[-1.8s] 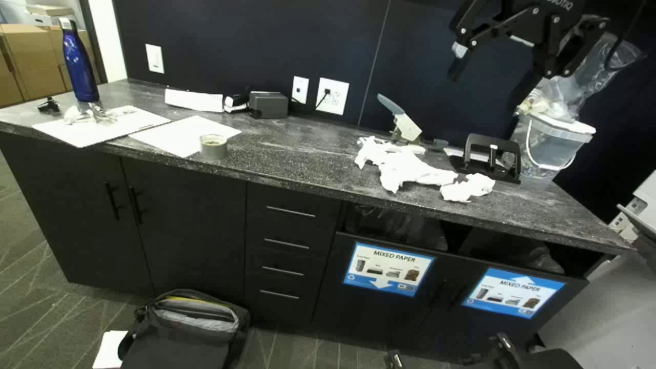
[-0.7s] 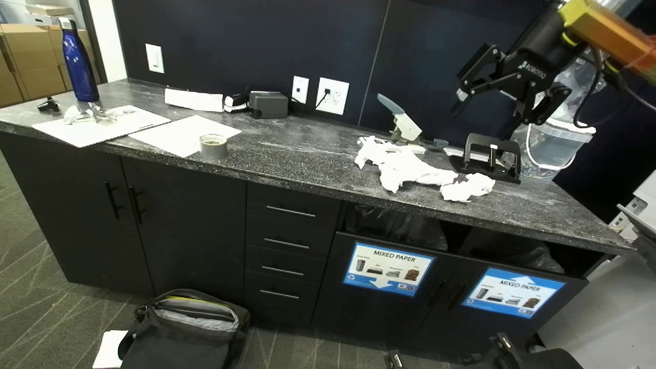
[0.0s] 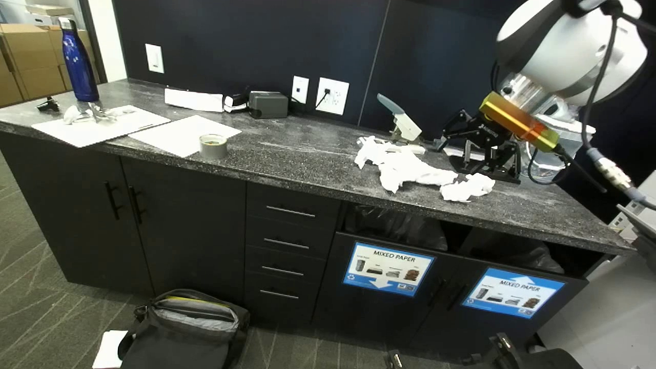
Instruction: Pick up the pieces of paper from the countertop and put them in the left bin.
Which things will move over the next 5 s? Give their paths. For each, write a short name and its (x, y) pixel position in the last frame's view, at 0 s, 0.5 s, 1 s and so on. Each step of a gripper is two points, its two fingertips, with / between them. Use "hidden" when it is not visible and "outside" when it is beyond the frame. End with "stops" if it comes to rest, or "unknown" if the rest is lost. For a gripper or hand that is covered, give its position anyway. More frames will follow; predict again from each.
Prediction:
crumpled white paper: (456, 192) (456, 192) (456, 192) (456, 192) (456, 191) (461, 198) (467, 205) (455, 233) (440, 265) (422, 277) (405, 251)
gripper: (471, 172)/(440, 152) (467, 182)/(442, 165) (471, 192)/(448, 175) (466, 195)/(443, 179) (468, 200)/(449, 186) (463, 201)/(456, 197) (471, 212)/(465, 210) (473, 253)/(467, 250) (456, 294)/(450, 294) (426, 287)/(423, 287) (406, 266)/(403, 267)

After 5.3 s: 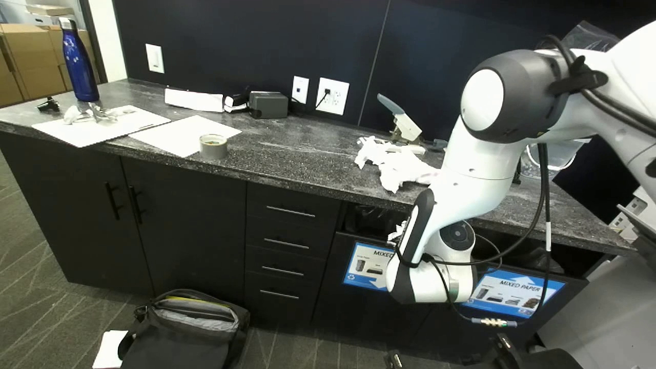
gripper: (405, 247)/(402, 247) (411, 228)/(408, 228) (411, 227)/(408, 227) (411, 228)/(402, 227) (413, 232)/(391, 228) (412, 235)/(387, 229) (430, 243)/(402, 235) (473, 199)/(445, 185) (531, 160)/(501, 145) (498, 172)/(473, 158) (492, 181)/(469, 167)

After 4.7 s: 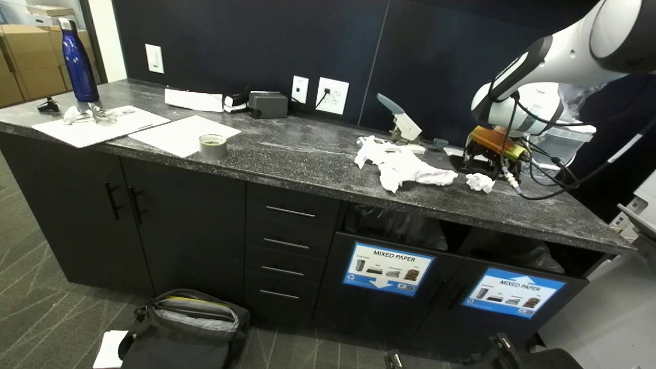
small white paper wad: (480, 182) (480, 182) (481, 183) (484, 185) (483, 186) (476, 188) (469, 196) (462, 203) (453, 233) hidden hidden
gripper: (494, 179)/(470, 166) (492, 183)/(469, 170) (492, 190)/(473, 179) (486, 191)/(479, 188) (482, 190)/(478, 188) (473, 193)/(470, 191) (469, 199)/(465, 198) (465, 207)/(461, 206) (454, 246)/(450, 245) (443, 268)/(439, 268) (421, 257)/(417, 257)

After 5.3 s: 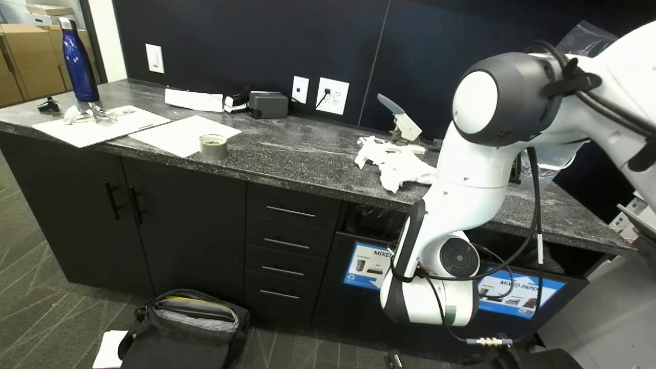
small white paper wad: hidden hidden hidden hidden hidden hidden (407, 233) (403, 227) (400, 221) hidden hidden
gripper: (413, 248)/(409, 248) (408, 246)/(404, 245) (405, 243)/(401, 243) (405, 243)/(401, 243) (406, 242)/(403, 242) (412, 260)/(408, 259) (406, 252)/(403, 251) (404, 243)/(401, 243) (397, 231)/(393, 231) (407, 229)/(394, 227) (417, 230)/(394, 225)

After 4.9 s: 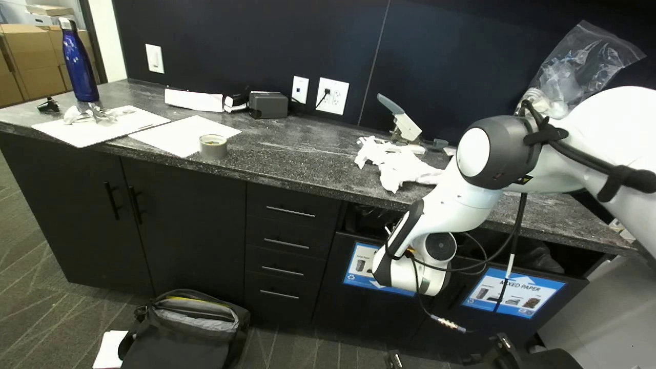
large crumpled white paper: (407, 166) (407, 166) (407, 166) (407, 166) (407, 166) (407, 167) (407, 166) (406, 166) (411, 166) (424, 169) (442, 173)
elongated crumpled white paper: (435, 175) (435, 175) hidden hidden (435, 175) (435, 175) (437, 176) (439, 176) (444, 177) stops
gripper: (417, 230)/(393, 226) (417, 235)/(392, 230) (418, 238)/(391, 232) (435, 192)/(408, 189) (425, 171)/(403, 175) (420, 161)/(404, 172) (416, 161)/(402, 173) (412, 165)/(405, 172) (414, 169)/(413, 170) (428, 166)/(426, 167) (451, 162)/(449, 163)

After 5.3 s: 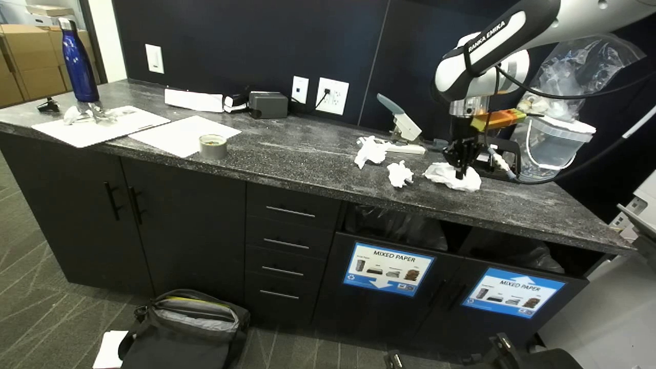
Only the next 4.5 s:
large crumpled white paper: (454, 176) (447, 210) (459, 232) (446, 251) (429, 255) (414, 240) (407, 230) (406, 225) hidden hidden
gripper: (462, 177)/(461, 178) (457, 211)/(456, 211) (473, 233)/(471, 233) (457, 258)/(455, 258) (433, 263)/(431, 263) (411, 248)/(409, 248) (405, 247)/(403, 247) (404, 236)/(402, 236) (409, 230)/(407, 230) (412, 230)/(405, 229)

